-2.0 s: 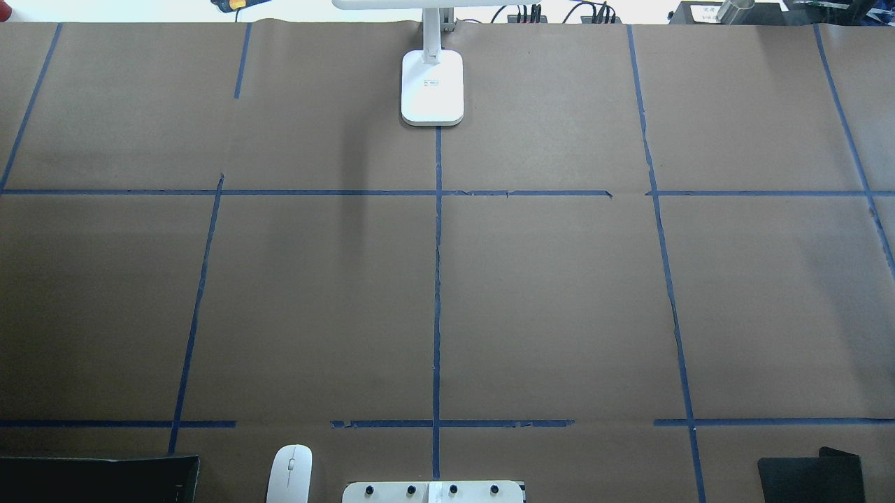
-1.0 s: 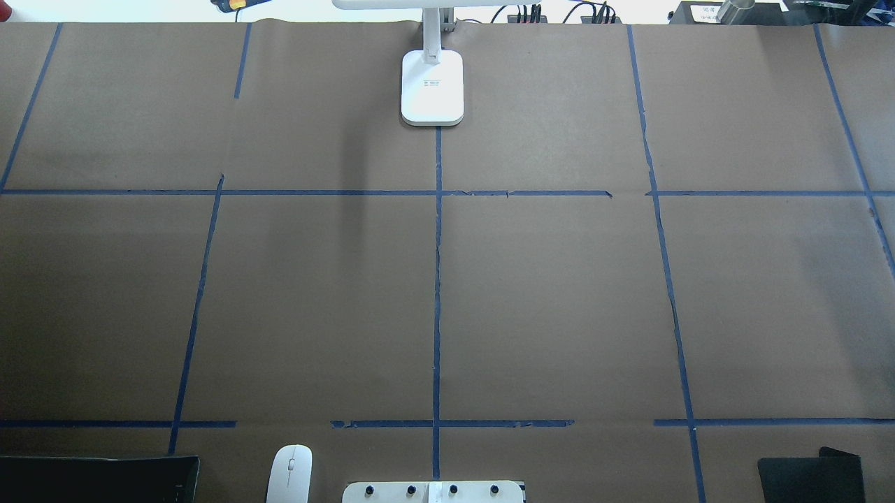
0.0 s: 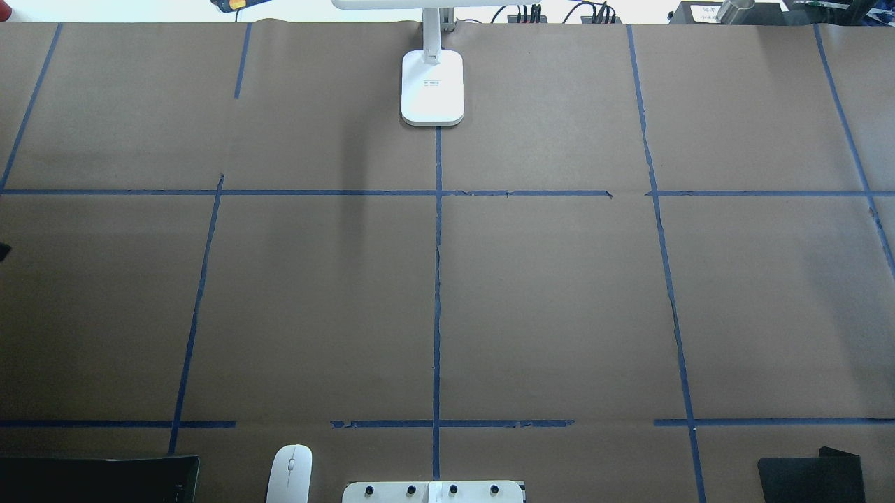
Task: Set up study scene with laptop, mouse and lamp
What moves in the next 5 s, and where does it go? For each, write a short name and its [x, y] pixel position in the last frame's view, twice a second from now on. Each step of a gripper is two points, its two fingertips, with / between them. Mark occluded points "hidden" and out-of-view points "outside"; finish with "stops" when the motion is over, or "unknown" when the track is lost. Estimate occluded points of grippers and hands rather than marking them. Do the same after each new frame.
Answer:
open grey laptop: [95, 483] [95, 483] [95, 483] [95, 483] [95, 483] [95, 480] [93, 471] [94, 453] [112, 425] [164, 358] [215, 279]
robot's left gripper: outside/[8, 257] [24, 280]/[22, 334] [21, 353]/outside [26, 391]/outside [21, 403]/outside [28, 416]/[6, 467] [32, 427]/[24, 443] [20, 394]/[18, 397] [44, 346]/[42, 349] [101, 268]/[99, 271] [169, 195]/[168, 198]

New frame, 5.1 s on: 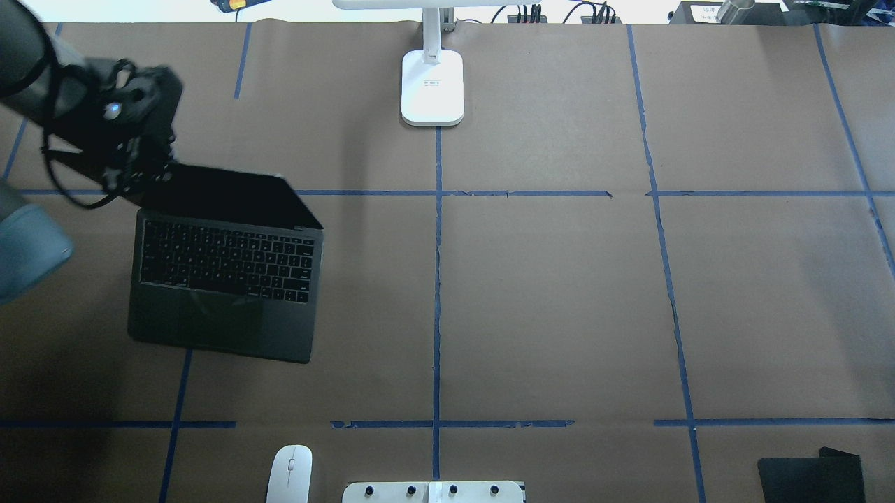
open grey laptop: [225, 263] [285, 227] [345, 191] [377, 177] stops
robot's left gripper: [185, 179]/[184, 182] [260, 116]/[259, 119] [337, 97]/[337, 100] [377, 101]/[377, 104] [381, 98]/[382, 107] [359, 72]/[360, 126] [289, 80]/[293, 137] [198, 130]/[224, 175] [44, 166]/[90, 197] outside outside

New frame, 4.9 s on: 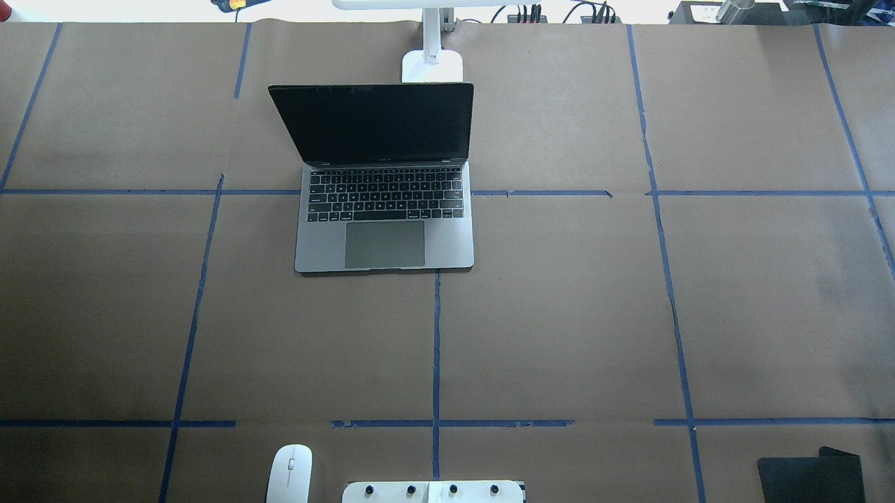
black mouse pad: [812, 481] [812, 481] [812, 481] [812, 481] [812, 481] [812, 481] [812, 481] [808, 482] [800, 476] [763, 445] [720, 410]
robot's right gripper: outside outside [894, 395]/outside [862, 413]/outside [834, 438]/[886, 444] [836, 465]/[887, 468] [822, 471]/[870, 476] [834, 474]/[844, 475] [833, 463]/[834, 463] [795, 420]/[796, 420] [755, 372]/[756, 373]

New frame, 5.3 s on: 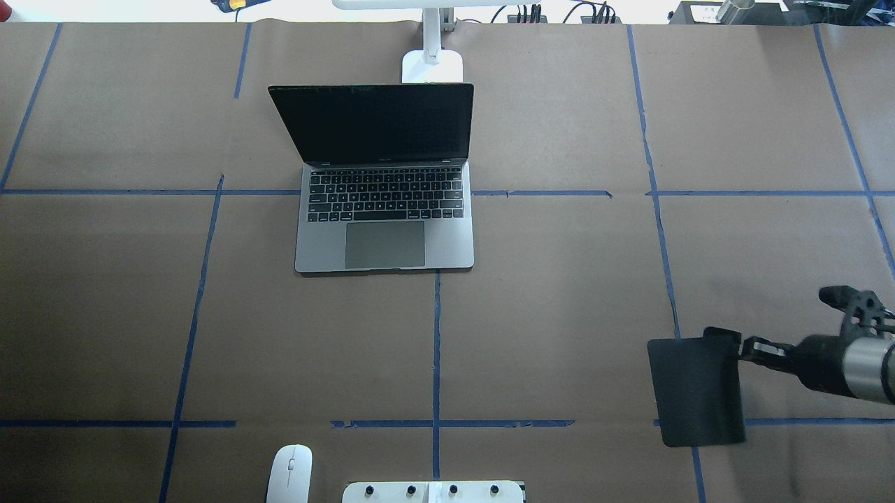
black mouse pad: [696, 390] [643, 323] [575, 257] [548, 224] [525, 200] [512, 207] stops
robot's left gripper: outside outside outside outside outside outside outside outside/[3, 226] [41, 241]/[87, 268] [98, 284]/[150, 309] [176, 361]/[233, 379]
robot's right gripper: [728, 349]/[729, 350] [679, 289]/[680, 290] [613, 226]/[614, 226] [572, 175]/[573, 175] [560, 166]/[561, 166] [548, 176]/[549, 177] [546, 176]/[567, 186] [584, 165]/[633, 174] [682, 165]/[733, 162] [831, 187]/[884, 173] outside

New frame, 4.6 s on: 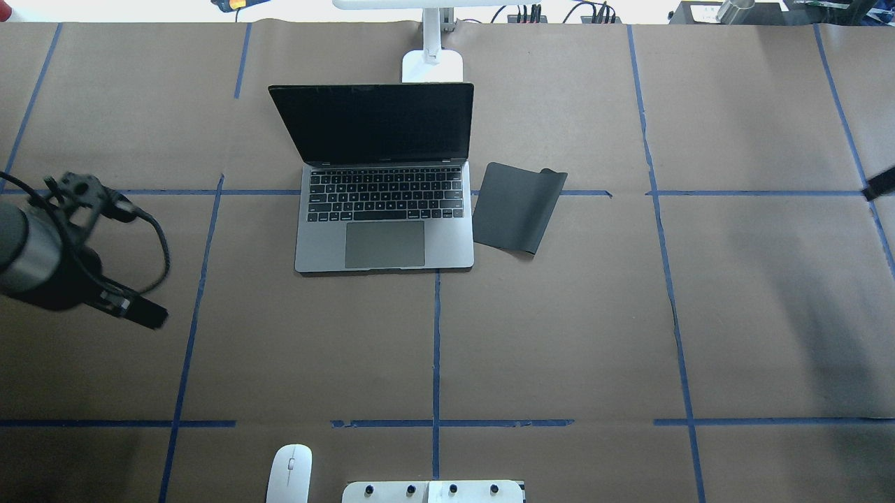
white computer mouse: [289, 476] [289, 476] [289, 476] [289, 476] [290, 476] [292, 475] [293, 466] [297, 432] [347, 368] [435, 297] [475, 264]
robot's left gripper: [111, 296]/[165, 321] [189, 381]/[247, 398] [231, 476]/[289, 491] [267, 487]/[324, 502] [267, 490]/[324, 501] [266, 490]/[321, 499] [276, 481]/[314, 487] [279, 436]/[317, 442] [321, 368]/[361, 377] [410, 306]/[449, 312] [495, 237]/[532, 239]
robot's right gripper: [863, 197]/outside outside outside outside outside stops

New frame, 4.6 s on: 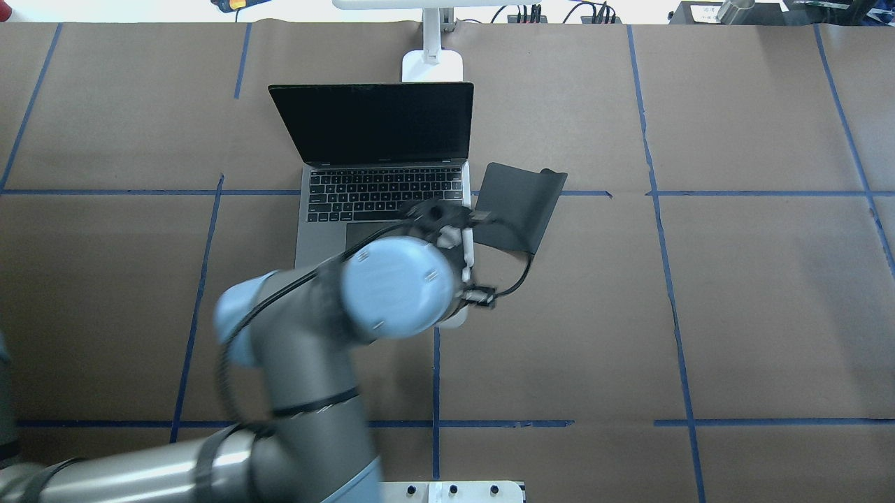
white computer mouse: [453, 284] [480, 259] [506, 234] [526, 217] hidden hidden [526, 217] stops
robot's left gripper: [428, 291]/[467, 296] [506, 227]/[543, 229] [515, 202]/[548, 203] [513, 208]/[545, 210] [514, 212]/[560, 216] [518, 204]/[570, 206] [461, 202]/[514, 208] [354, 207]/[407, 221] [222, 184]/[270, 206] [76, 154]/[119, 181] outside

